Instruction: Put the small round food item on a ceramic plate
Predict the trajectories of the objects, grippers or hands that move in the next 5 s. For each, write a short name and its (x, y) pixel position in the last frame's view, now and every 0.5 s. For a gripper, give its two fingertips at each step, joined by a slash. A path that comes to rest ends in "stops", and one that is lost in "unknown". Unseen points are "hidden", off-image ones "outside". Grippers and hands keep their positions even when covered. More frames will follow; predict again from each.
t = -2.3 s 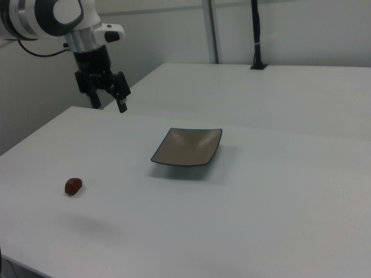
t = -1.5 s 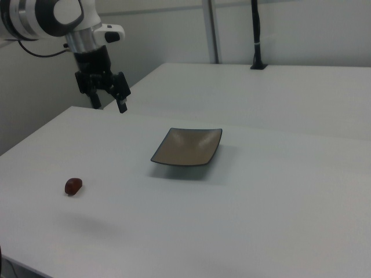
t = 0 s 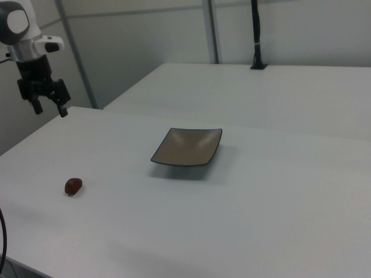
small dark red round food item: (73, 186) (73, 186) (73, 186) (73, 186) (73, 186) (73, 186) (73, 187) (75, 186) (77, 166) (79, 146) (94, 133)
gripper: (65, 116)/(42, 113) (67, 130)/(44, 128) (75, 150)/(55, 147) (84, 168)/(66, 164) (85, 178)/(66, 174) (87, 184)/(68, 180) (86, 188)/(70, 186) (82, 189)/(75, 188) (80, 181)/(77, 181) (82, 152)/(79, 152) (100, 130)/(97, 130)

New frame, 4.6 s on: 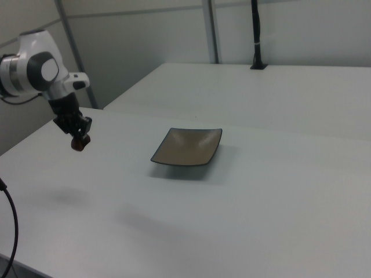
small dark red round food item: (79, 142) (99, 131) (125, 122) (157, 122) (180, 127) (185, 139) (189, 150) (191, 149) stops
gripper: (85, 144)/(82, 144) (104, 129)/(101, 129) (127, 126)/(123, 126) (168, 118)/(165, 118) (186, 127)/(183, 127) (192, 140)/(189, 140) (193, 150)/(190, 150) (197, 149)/(183, 149) (200, 141)/(178, 141) (180, 116)/(155, 115) (136, 101)/(108, 98)

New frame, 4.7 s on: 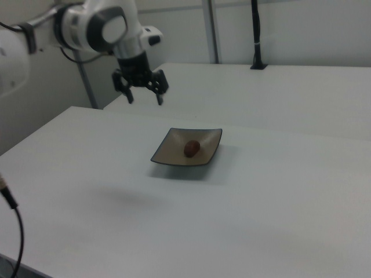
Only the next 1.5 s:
gripper: (160, 104)/(133, 103) (125, 104)/(98, 99) (119, 109)/(93, 104) (119, 109)/(93, 103)

